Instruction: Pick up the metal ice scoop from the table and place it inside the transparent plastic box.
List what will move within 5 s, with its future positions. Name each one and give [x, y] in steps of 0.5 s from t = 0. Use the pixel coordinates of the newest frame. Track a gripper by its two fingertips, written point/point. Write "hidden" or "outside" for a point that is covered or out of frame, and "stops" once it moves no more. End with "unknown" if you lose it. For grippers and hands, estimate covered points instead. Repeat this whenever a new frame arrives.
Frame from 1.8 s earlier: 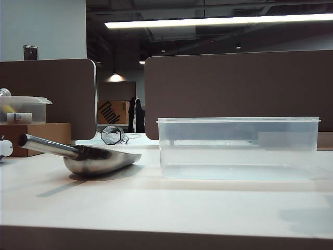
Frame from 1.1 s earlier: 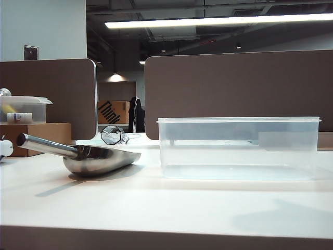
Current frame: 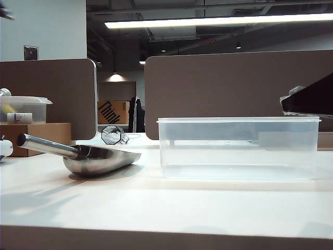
metal ice scoop: [86, 157] [86, 157] [86, 157] [86, 157] [86, 157] [86, 157] [86, 157] [90, 157] [96, 141] [124, 95] [170, 70]
robot's left gripper: outside/[13, 19] [30, 117]/[56, 99] [43, 137]/[77, 126] [34, 162]/[68, 156] [32, 175]/[66, 170] [38, 174]/[58, 171] [46, 173]/[55, 171] [52, 171]/[57, 170] [52, 156]/[57, 156] [78, 89]/[81, 89] [140, 81]/[141, 81]
robot's right gripper: [284, 105]/[284, 105] [283, 104]/[283, 104] [284, 100]/[284, 100] [284, 100]/[284, 100] [284, 100]/[284, 100] [284, 100]/[284, 100] [284, 100]/[284, 100] [284, 100]/[284, 100] [284, 99]/[284, 99] [296, 79]/[296, 79] [329, 85]/[329, 85]

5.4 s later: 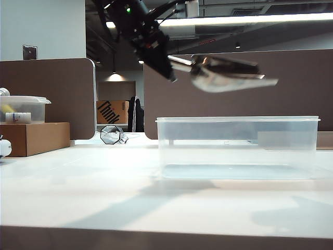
metal ice scoop: [216, 72] [236, 90] [242, 106] [238, 120] [227, 145] [239, 151] stops
robot's left gripper: [173, 77]/[174, 78] [193, 101]/[194, 103] [193, 121]/[194, 122] [191, 121]/[192, 123] [188, 117]/[190, 122] [192, 87]/[195, 90] [180, 12]/[181, 12] outside stops

